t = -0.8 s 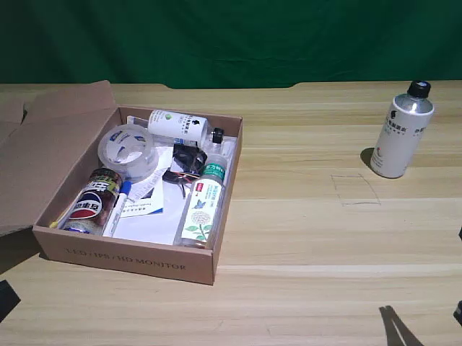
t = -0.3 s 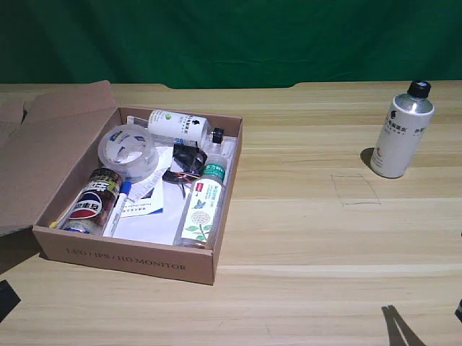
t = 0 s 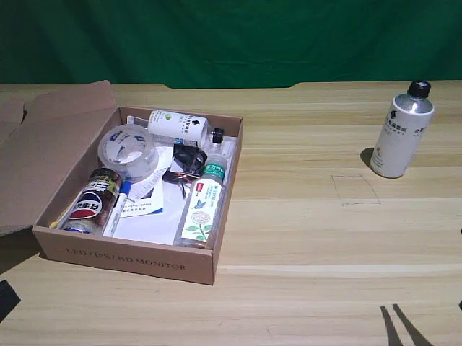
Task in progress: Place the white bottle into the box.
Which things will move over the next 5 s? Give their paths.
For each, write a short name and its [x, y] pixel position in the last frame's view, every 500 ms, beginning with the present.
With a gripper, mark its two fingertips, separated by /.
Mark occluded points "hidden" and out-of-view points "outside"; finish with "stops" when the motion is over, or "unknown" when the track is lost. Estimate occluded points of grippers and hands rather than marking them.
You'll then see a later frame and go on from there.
white bottle with black cap: [402, 132] [402, 132] [402, 132] [402, 132] [402, 132] [402, 132] [402, 132] [403, 131] [403, 131] [401, 128] [326, 109]
right gripper: outside outside outside [423, 154]/[461, 156] [406, 133]/[451, 134] [388, 118]/[436, 121] [383, 120]/[429, 124] [380, 126]/[425, 130] [378, 132]/[421, 136] [377, 133]/[418, 137] [302, 124]/[341, 121]

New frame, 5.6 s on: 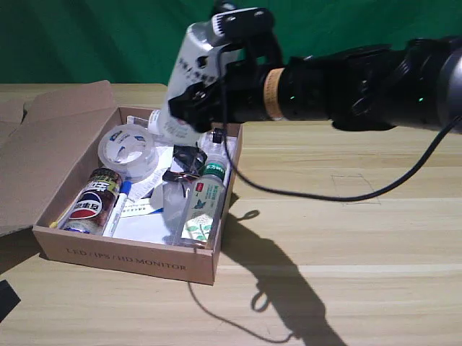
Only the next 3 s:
white bottle with black cap: [197, 78] [153, 147] [128, 204] stops
right gripper: [171, 107]/[206, 93] [163, 117]/[195, 103] [180, 94]/[205, 84] outside outside outside outside

